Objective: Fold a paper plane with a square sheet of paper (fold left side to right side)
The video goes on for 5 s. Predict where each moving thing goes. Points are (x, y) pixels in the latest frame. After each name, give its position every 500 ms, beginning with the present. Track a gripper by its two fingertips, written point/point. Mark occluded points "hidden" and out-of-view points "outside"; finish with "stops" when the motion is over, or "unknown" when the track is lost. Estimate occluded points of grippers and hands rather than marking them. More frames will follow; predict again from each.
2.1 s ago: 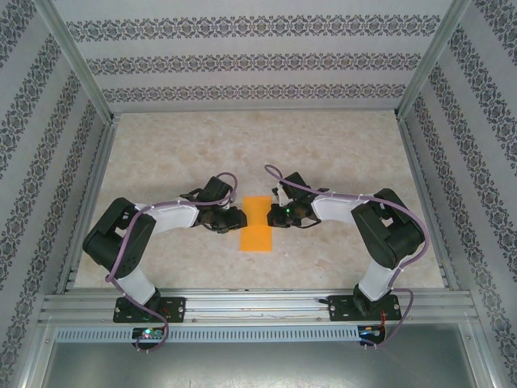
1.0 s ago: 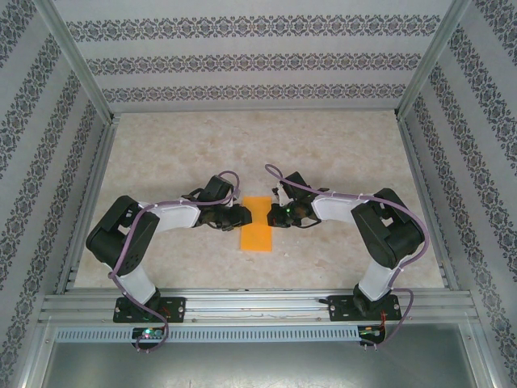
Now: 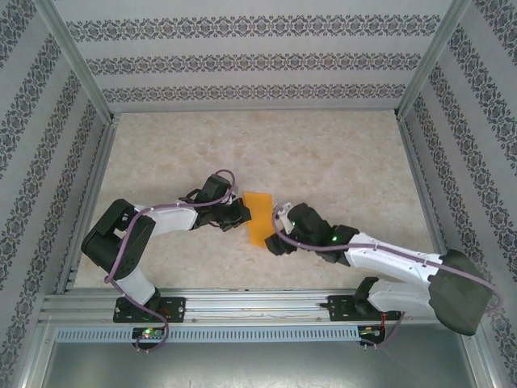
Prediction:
robot's left gripper: (251, 219)/(251, 219) (252, 220)/(252, 219) (252, 220)/(252, 219) (244, 220)/(250, 217) (242, 201)/(245, 200) (256, 210)/(257, 209) (256, 215)/(256, 215) stops
robot's right gripper: (268, 239)/(284, 228) (259, 257)/(273, 238) (252, 246)/(259, 235) (256, 242)/(256, 242) (258, 244)/(258, 244) (255, 244)/(255, 244) (258, 241)/(258, 241) (266, 235)/(266, 235) stops

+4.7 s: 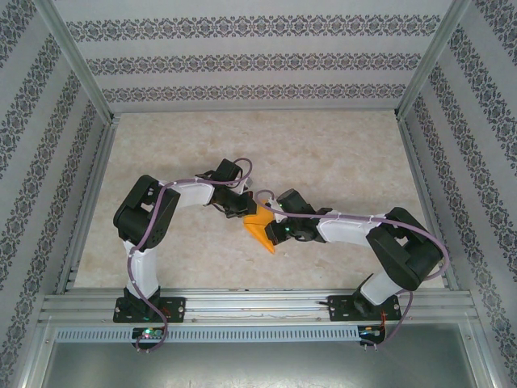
robot's left gripper: (256, 215)/(256, 215) (256, 215)/(256, 215) (253, 213)/(258, 212) (247, 208)/(249, 208) (252, 222)/(253, 222) (256, 227)/(257, 226) (255, 227)/(256, 227) (253, 228)/(254, 227) stops

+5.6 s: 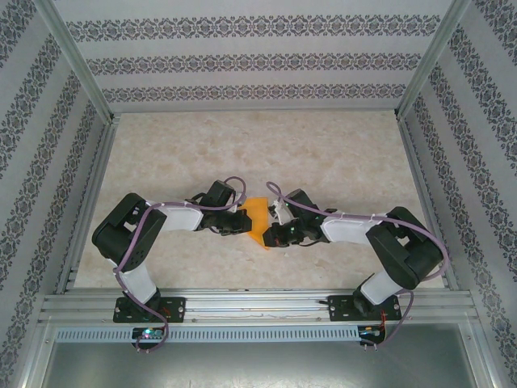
robot's left gripper: (251, 230)/(252, 229) (251, 230)/(252, 229) (251, 230)/(252, 229) (251, 224)/(252, 224) (258, 236)/(259, 236) (261, 237)/(261, 237) (260, 237)/(260, 237) (246, 225)/(247, 225) (235, 218)/(235, 217) (226, 204)/(228, 204) (229, 219)/(230, 219)

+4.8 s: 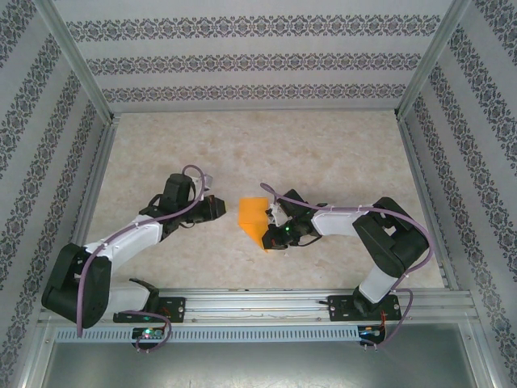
robot's left gripper: (226, 208)/(228, 208) (233, 227)/(234, 227) (246, 234)/(246, 234) (255, 236)/(256, 236) stops
robot's right gripper: (264, 248)/(264, 248) (264, 248)/(264, 248) (264, 249)/(264, 249) (264, 249)/(264, 249) (263, 248)/(263, 248) (261, 245)/(261, 245) (264, 252)/(265, 252) (266, 255)/(266, 255) (260, 245)/(260, 245) (261, 249)/(261, 249) (274, 246)/(276, 246)

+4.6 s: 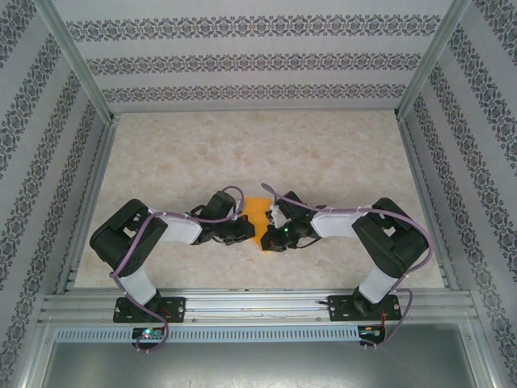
robot's left gripper: (256, 235)/(256, 235) (259, 234)/(259, 234) (258, 229)/(263, 227) (237, 211)/(244, 207) (233, 213)/(242, 208) (240, 209)/(249, 204) (245, 207)/(247, 206) (247, 204)/(249, 203) (249, 200)/(251, 199) (251, 198)/(253, 197) (252, 196)/(254, 195)
robot's right gripper: (262, 250)/(262, 250) (276, 238)/(281, 239) (272, 228)/(281, 229) (267, 225)/(272, 225) (269, 220)/(269, 220) (270, 220)/(270, 220) (271, 220)/(276, 220) (277, 229)/(285, 227) (267, 239)/(277, 233) (265, 236)/(275, 230) (266, 234)/(273, 229)

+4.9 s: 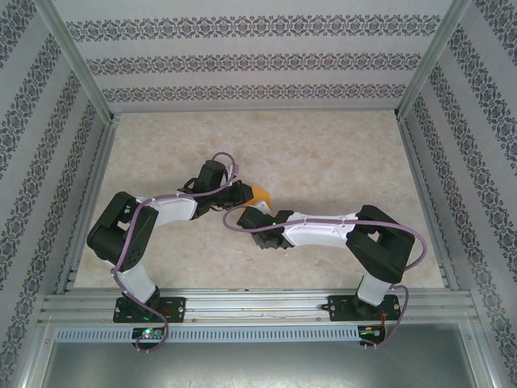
robot's left gripper: (253, 196)/(254, 196) (251, 196)/(253, 195) (235, 188)/(240, 185) (213, 195)/(219, 191) (226, 212)/(233, 208) (246, 214)/(254, 211) (253, 212)/(262, 209) stops
robot's right gripper: (265, 234)/(274, 229) (269, 232)/(271, 231) (270, 233)/(270, 233) (270, 235)/(270, 235) (270, 236)/(270, 236) (270, 237)/(270, 237) (269, 238)/(269, 238) (268, 237)/(269, 237) (266, 230)/(271, 231) (267, 220)/(274, 221) (267, 222)/(268, 223)

